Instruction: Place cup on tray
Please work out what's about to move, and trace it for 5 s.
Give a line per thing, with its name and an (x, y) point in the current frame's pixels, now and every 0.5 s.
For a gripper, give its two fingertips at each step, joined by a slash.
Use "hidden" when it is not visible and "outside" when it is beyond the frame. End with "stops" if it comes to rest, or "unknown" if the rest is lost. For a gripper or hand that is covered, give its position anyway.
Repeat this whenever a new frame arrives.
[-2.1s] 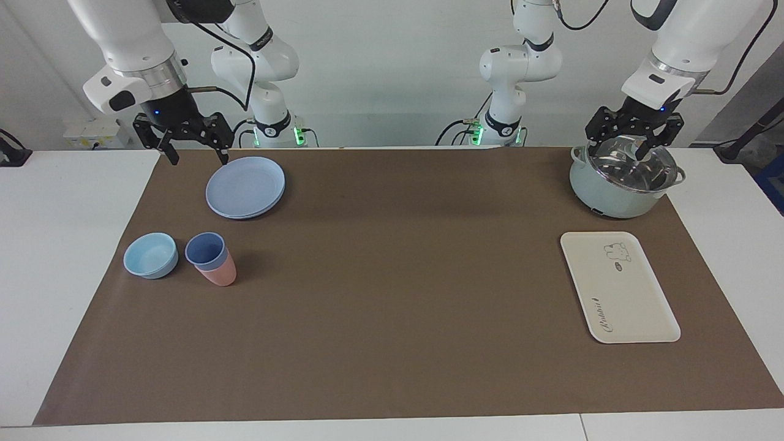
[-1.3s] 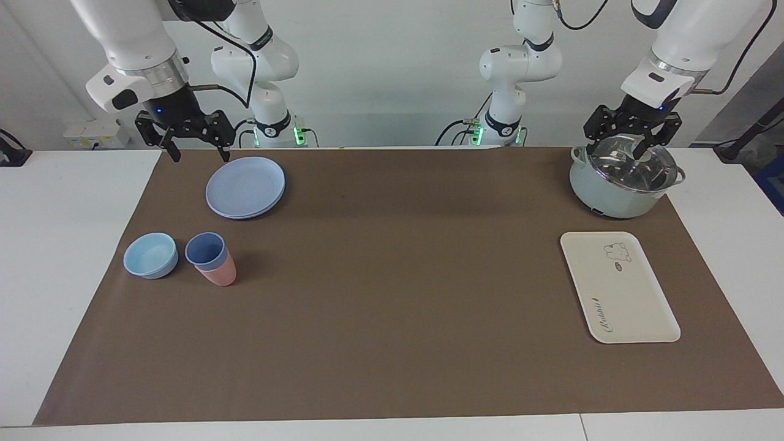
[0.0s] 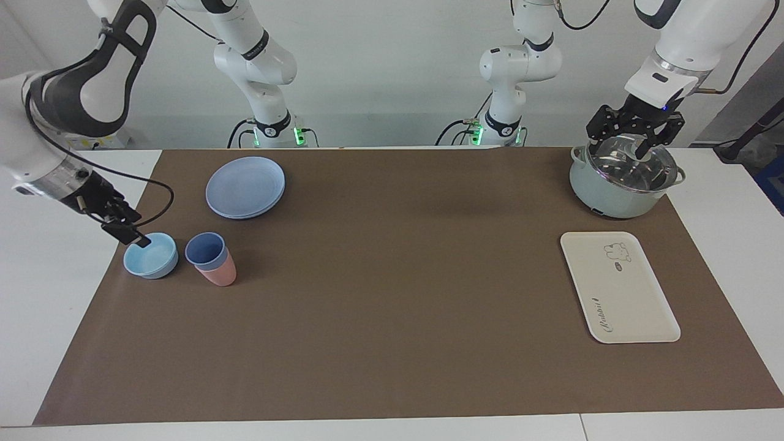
blue cup: (211, 257) (211, 257) (211, 257) (212, 256) (215, 253) (226, 251) (292, 236) (355, 225) (400, 221) (416, 215) (417, 216)
pink cup: (216, 265) (216, 265) (216, 265) (217, 263) (220, 262) (228, 259) (290, 244) (350, 232) (394, 228) (409, 222) (409, 222)
robot's left gripper: (595, 151)/(638, 155) (595, 151)/(638, 155) (595, 151)/(638, 155) (595, 151)/(638, 155) (595, 151)/(638, 155) (595, 151)/(638, 155) (595, 151)/(638, 155) (595, 152)/(638, 154) (529, 182)/(562, 178) (441, 205)/(467, 200) (433, 216)/(452, 212)
robot's right gripper: (138, 221)/(147, 244) (164, 247)/(170, 273) (192, 261)/(194, 290) (208, 254)/(212, 283) (214, 255)/(216, 285) (226, 254)/(228, 283) (279, 242)/(284, 265) (353, 230)/(356, 257) (396, 222)/(395, 250) (409, 218)/(409, 245) (409, 219)/(408, 246)

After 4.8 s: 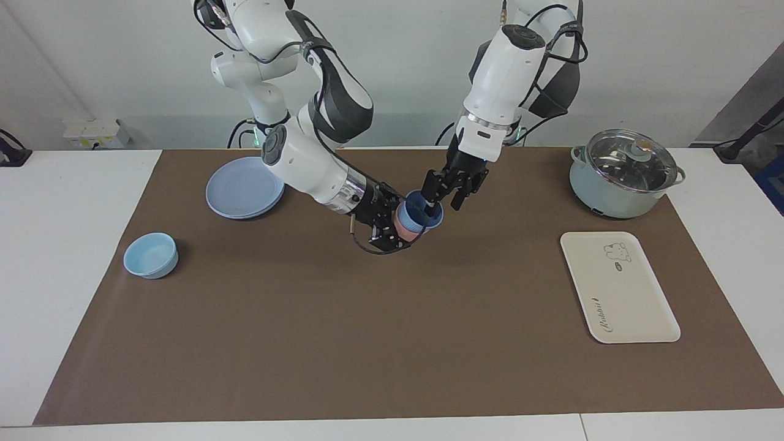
blue cup: (416, 216) (418, 216) (457, 201) (529, 201) (626, 233) (623, 258) (613, 266) stops
pink cup: (409, 222) (408, 223) (401, 227) (374, 239) (303, 260) (247, 258) (229, 258) (228, 259) stops
robot's left gripper: (430, 214)/(454, 208) (436, 219)/(440, 218) (448, 202)/(450, 202) (555, 193)/(557, 192) (660, 226)/(661, 226) (642, 256)/(643, 256) (628, 263)/(642, 261) (643, 209)/(682, 212) (600, 168)/(642, 172) (575, 160)/(618, 163) (584, 140)/(628, 142)
robot's right gripper: (409, 219)/(408, 246) (408, 219)/(408, 247) (408, 220)/(408, 247) (377, 240)/(374, 267) (311, 257)/(307, 283) (255, 252)/(248, 276) (244, 254)/(236, 277) (243, 255)/(236, 278) (238, 253)/(228, 281) (221, 258)/(211, 284) (186, 254)/(182, 276)

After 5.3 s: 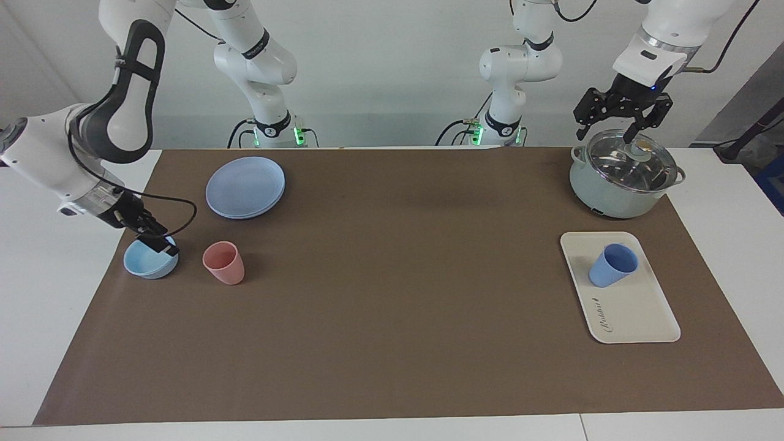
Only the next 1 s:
robot's right gripper: (165, 233)/(178, 251) (196, 206)/(227, 215) (200, 189)/(242, 192)

